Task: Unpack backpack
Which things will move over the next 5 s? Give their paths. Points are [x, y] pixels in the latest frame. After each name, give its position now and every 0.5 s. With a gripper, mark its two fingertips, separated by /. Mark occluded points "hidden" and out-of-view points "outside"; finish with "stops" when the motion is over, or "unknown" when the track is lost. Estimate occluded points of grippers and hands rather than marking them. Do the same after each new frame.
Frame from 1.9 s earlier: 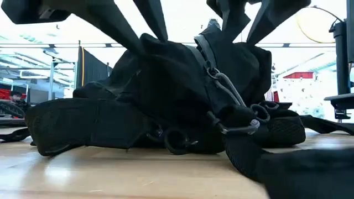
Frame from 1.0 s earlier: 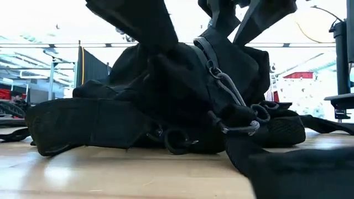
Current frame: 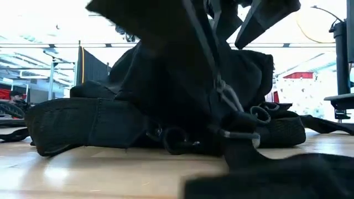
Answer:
black backpack: [174, 97] [166, 102] [132, 103] [116, 98] [116, 98] [116, 98] [116, 98] [128, 98] [127, 98] [107, 91] [93, 84]
left gripper: [209, 101]/[220, 96] [141, 129]/[154, 126] [65, 134]/[76, 132] outside [3, 80]/[15, 72] outside [32, 86]/[42, 82] [38, 103]/[75, 107] [58, 127]/[84, 127] outside outside
right gripper: [220, 46]/[237, 49] [226, 50]/[251, 50] [230, 53]/[255, 51] [211, 52]/[225, 54] [195, 62]/[202, 62] [202, 62]/[211, 62] [204, 62]/[213, 62] [203, 62]/[212, 62] [203, 63]/[210, 62] [196, 42]/[204, 42] [199, 29]/[208, 30]

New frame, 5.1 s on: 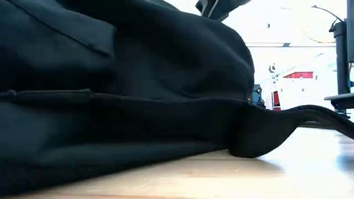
black backpack: [91, 83] [94, 80] [99, 92] [98, 97] [97, 101] [97, 101] [97, 101] [117, 102] [144, 103] stops
right gripper: [200, 27]/[209, 28] outside [130, 75]/[136, 76] [130, 74]/[136, 76] [131, 74]/[137, 77] [136, 77]/[146, 80] [131, 72]/[138, 76] [160, 87]/[167, 88] [180, 85]/[187, 87] [195, 44]/[219, 39] [177, 42]/[198, 39]

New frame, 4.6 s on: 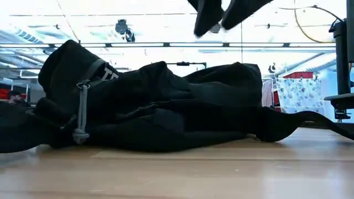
black backpack: [145, 103] [145, 103] [145, 103] [145, 103] [147, 103] [149, 103] [153, 99] [154, 99] [153, 98] stops
left gripper: outside outside [50, 113]/[44, 122] [58, 116]/[55, 124] [76, 115]/[73, 124] [82, 115]/[77, 123] [91, 88]/[86, 98] [98, 87]/[91, 98] [97, 86]/[91, 97] [100, 50]/[90, 62] [103, 14]/[90, 26]
right gripper: [197, 36]/[226, 29] [171, 44]/[190, 41] [145, 51]/[155, 53] [115, 40]/[119, 44] [96, 69]/[100, 78] [92, 93]/[96, 105] [95, 78]/[100, 91] [102, 77]/[105, 92] [125, 50]/[129, 57] [127, 40]/[131, 46] [129, 29]/[133, 35]

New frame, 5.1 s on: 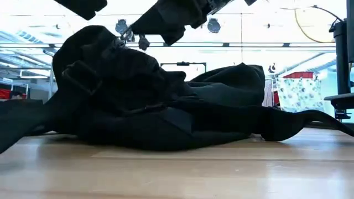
black backpack: [151, 96] [151, 96] [151, 96] [151, 96] [152, 94] [153, 92] [153, 90] [152, 85] [149, 75] [150, 71] [151, 70]
left gripper: [104, 7]/[90, 19] [124, 37]/[121, 44] [145, 40]/[149, 47] [130, 57]/[141, 59] [128, 45]/[139, 47] [130, 39]/[141, 40] [132, 30]/[142, 31] [132, 29]/[142, 30] outside outside outside
right gripper: [129, 27]/[133, 33] [132, 25]/[136, 32] [133, 23]/[137, 30] [138, 25]/[142, 32] [156, 25]/[160, 36] [159, 29]/[162, 46] [167, 49]/[173, 57] [192, 64]/[197, 67] outside outside outside

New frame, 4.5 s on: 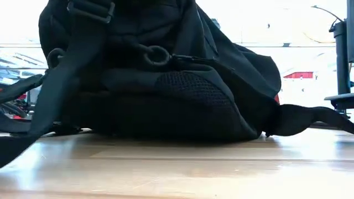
black backpack: [150, 71] [151, 70] [151, 70] [152, 70] [152, 70] [151, 73] [150, 80] [151, 81] [153, 82] [157, 84] [144, 85]
left gripper: outside outside outside outside outside outside outside outside [77, 56]/[113, 56] [104, 70]/[128, 70] [77, 70]/[87, 67]

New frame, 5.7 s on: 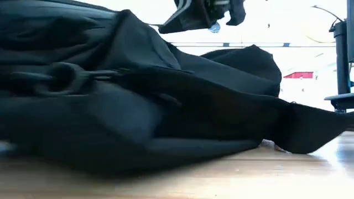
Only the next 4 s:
black backpack: [111, 88] [103, 88] [95, 85] [88, 83] [86, 82] [86, 84] [84, 86] [83, 91] [139, 68]
right gripper: [158, 27]/[160, 33] [185, 52]/[190, 54] [208, 68]/[212, 70] [220, 81]/[229, 88] [225, 86]/[236, 97] [226, 89]/[235, 99] [226, 99]/[233, 103] [223, 45]/[228, 46] outside

